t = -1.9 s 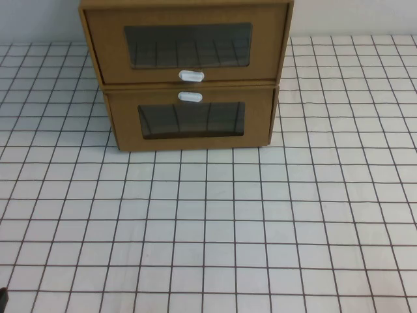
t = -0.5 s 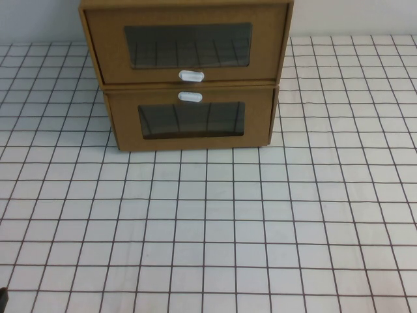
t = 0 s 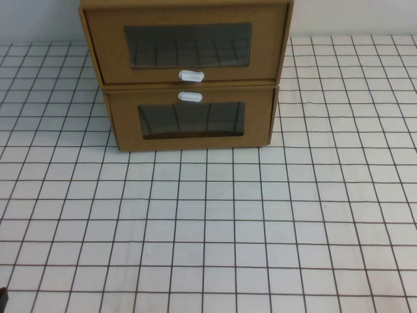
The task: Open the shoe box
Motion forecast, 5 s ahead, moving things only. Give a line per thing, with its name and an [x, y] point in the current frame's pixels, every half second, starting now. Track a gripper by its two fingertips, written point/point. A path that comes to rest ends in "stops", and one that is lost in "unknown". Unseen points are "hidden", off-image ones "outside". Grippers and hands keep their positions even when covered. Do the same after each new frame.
left gripper: [1, 290]/[5, 289] [0, 274]/[3, 274] [0, 261]/[2, 263] outside outside outside outside outside outside outside outside

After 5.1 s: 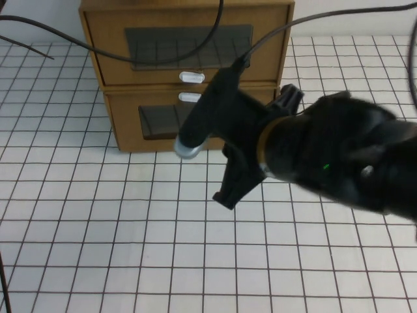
brown cardboard shoe box drawer with window and white handle: [190, 46] [190, 48] [191, 50] [191, 52] [191, 54] stops
right gripper: [232, 134]/[226, 150] [207, 106]/[199, 132] [195, 81]/[190, 110] [194, 81]/[189, 107] [193, 81]/[189, 104] [194, 80]/[190, 99] [196, 77]/[192, 94] [196, 78]/[193, 91] [195, 78]/[193, 88] [192, 77]/[190, 87] [192, 81]/[191, 90]

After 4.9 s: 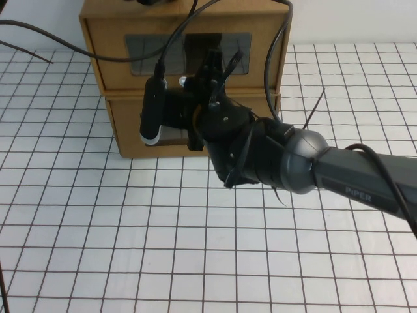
brown cardboard shoe box drawer with window and white handle: [188, 52] [192, 64] [190, 86] [190, 93] [190, 101] [191, 108] stops
left gripper: [141, 2]/[149, 3] outside outside outside outside outside outside [1, 232]/[6, 237] [5, 248]/[14, 251] [7, 256]/[18, 258] [7, 256]/[18, 258]
right gripper: [192, 77]/[190, 86] [196, 97]/[195, 107] [196, 146]/[195, 156] [240, 120]/[239, 132] [285, 93]/[283, 108] [329, 67]/[326, 83] outside outside outside outside outside

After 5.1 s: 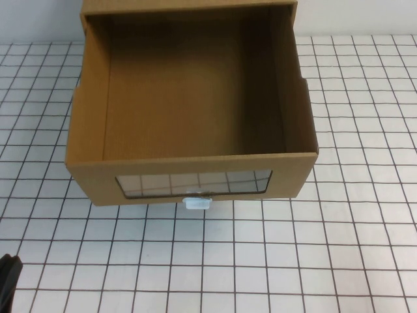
left gripper: [7, 256]/[18, 258] [7, 256]/[18, 258] [7, 256]/[18, 258] [1, 249]/[7, 250] outside outside outside outside outside outside outside

